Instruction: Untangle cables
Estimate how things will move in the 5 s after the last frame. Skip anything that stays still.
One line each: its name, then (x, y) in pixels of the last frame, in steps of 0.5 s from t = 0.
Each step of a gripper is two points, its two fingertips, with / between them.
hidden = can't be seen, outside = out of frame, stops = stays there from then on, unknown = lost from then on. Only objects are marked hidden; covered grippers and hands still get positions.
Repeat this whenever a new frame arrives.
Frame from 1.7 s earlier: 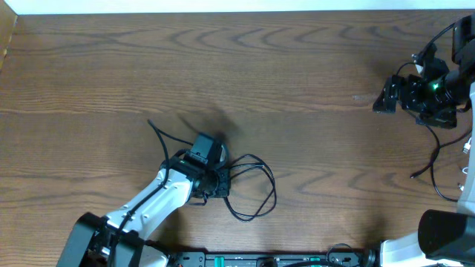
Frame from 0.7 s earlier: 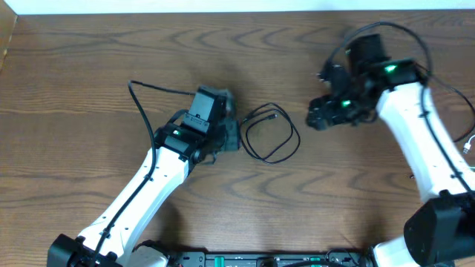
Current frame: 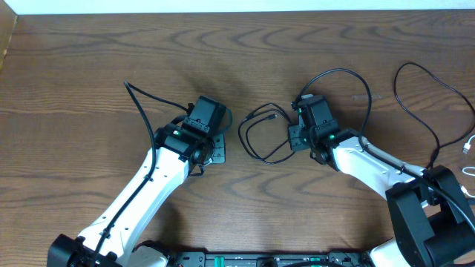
coiled black USB cable: (267, 132) (267, 132) (287, 134) (292, 132) (312, 116) (312, 116) (312, 116) (312, 116) (312, 116) (296, 125) (290, 131)
robot's right gripper: (290, 131)/(303, 128) (298, 139)/(307, 138) (321, 143)/(325, 143) (320, 138)/(320, 138) (323, 100)/(341, 98) (330, 122)/(349, 129) (345, 128)/(358, 134) (332, 106)/(356, 106) (331, 100)/(346, 96) (316, 118)/(320, 118) (321, 132)/(327, 132)

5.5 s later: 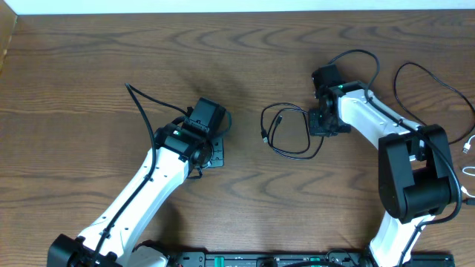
coiled black USB cable: (290, 131) (320, 113) (439, 123) (439, 131) (436, 137) stops
robot's left gripper: (205, 155)/(209, 155) (205, 155)/(209, 155) (205, 155)/(209, 155) (204, 154)/(211, 154) (184, 133)/(217, 133) (149, 171)/(184, 165) (132, 180)/(170, 176) (130, 192)/(168, 188) stops
robot's right gripper: (324, 132)/(324, 132) (358, 92)/(358, 92) (470, 87)/(470, 87) (463, 86)/outside (347, 102)/(378, 100) (328, 147)/(364, 145) (345, 153)/(386, 147) (346, 154)/(389, 148) (351, 154)/(394, 148) (370, 135)/(422, 130) (353, 149)/(397, 145)

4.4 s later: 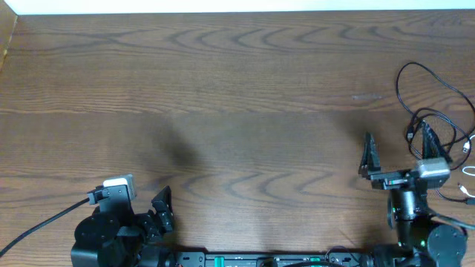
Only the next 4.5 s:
robot's left gripper: (130, 192)/(168, 188) (130, 192)/(168, 188) (130, 192)/(168, 188) (130, 192)/(168, 188) (130, 192)/(168, 188) (126, 167)/(162, 162) (131, 144)/(169, 145) (139, 150)/(175, 152) stops
robot's right gripper: (368, 132)/(420, 125) (359, 143)/(406, 140) (358, 149)/(403, 147) stops

